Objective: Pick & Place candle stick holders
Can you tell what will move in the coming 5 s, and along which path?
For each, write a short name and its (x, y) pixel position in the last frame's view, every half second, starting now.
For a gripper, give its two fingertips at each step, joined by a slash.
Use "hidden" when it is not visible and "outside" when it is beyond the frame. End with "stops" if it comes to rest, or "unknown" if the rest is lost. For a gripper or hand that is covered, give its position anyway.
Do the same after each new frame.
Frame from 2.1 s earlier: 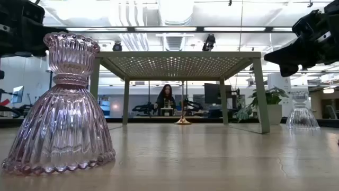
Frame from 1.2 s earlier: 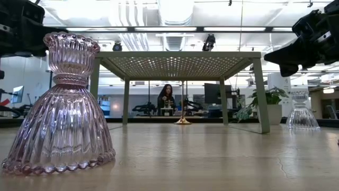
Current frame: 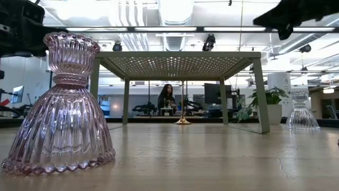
tall brass candlestick holder: hidden hidden hidden hidden hidden hidden hidden hidden hidden (309, 54) (256, 18)
robot's right gripper: (252, 24)/(252, 24) (231, 2)/(231, 2) outside outside outside outside outside outside outside outside outside

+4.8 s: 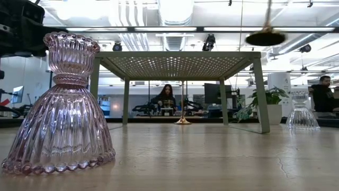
tall brass candlestick holder: (268, 15) (238, 22) (213, 28) (209, 29) (204, 30) (200, 33) (196, 37) stops
robot's right gripper: outside (231, 6)/(231, 6) (212, 18)/(212, 18) (207, 21)/(207, 21) (202, 23)/(202, 23) (193, 30)/(193, 30) (194, 37)/(194, 37) stops

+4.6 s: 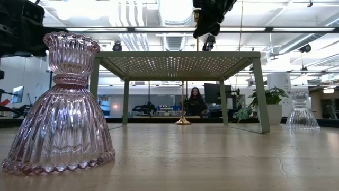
robot's right gripper: (196, 36)/(196, 36) (194, 36)/(194, 36) (192, 35)/(192, 35) (191, 35)/(191, 36) (192, 31)/(193, 38) (234, 19)/(234, 26) outside outside outside outside outside

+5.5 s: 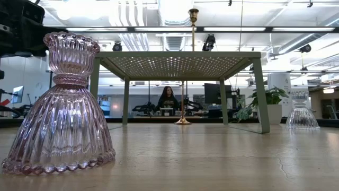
shorter brass candlestick holder: hidden hidden hidden (259, 16) (243, 27) (228, 33) (220, 36) (220, 38) stops
robot's right gripper: outside outside outside (272, 0)/(271, 2) (243, 19)/(243, 21) (226, 32)/(226, 34) (220, 38)/(221, 39) (219, 39)/(220, 41) (222, 46)/(222, 47) (220, 44)/(220, 46) (218, 44)/(218, 46)

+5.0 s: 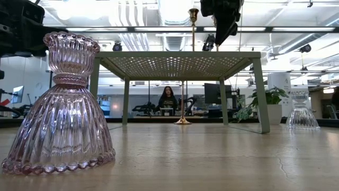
robot's right gripper: (218, 44)/(218, 46) (219, 45)/(219, 46) (215, 43)/(216, 47) (221, 37)/(223, 43) (255, 18)/(257, 25) (297, 41)/(296, 46) (303, 74)/(302, 76) (304, 87)/(303, 88) (303, 75)/(307, 77) (314, 88)/(318, 89) (313, 108)/(327, 106)

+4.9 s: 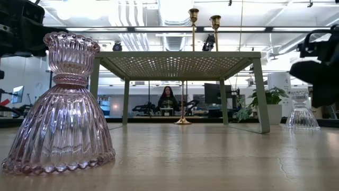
clear ribbed glass candle holder: (302, 112) (302, 112) (302, 112) (295, 112) (290, 111) (289, 111) (289, 111) (289, 111) (288, 111) (287, 109) (290, 101)
robot's right gripper: (314, 105)/(325, 104) (300, 113)/(321, 111) (294, 114)/(312, 111) (288, 114)/(304, 111) (291, 113)/(295, 112) (288, 112)/(293, 111) (280, 111)/(298, 109) (274, 108)/(295, 106) (275, 108)/(291, 108) (278, 107)/(285, 107) (278, 86)/(284, 86)

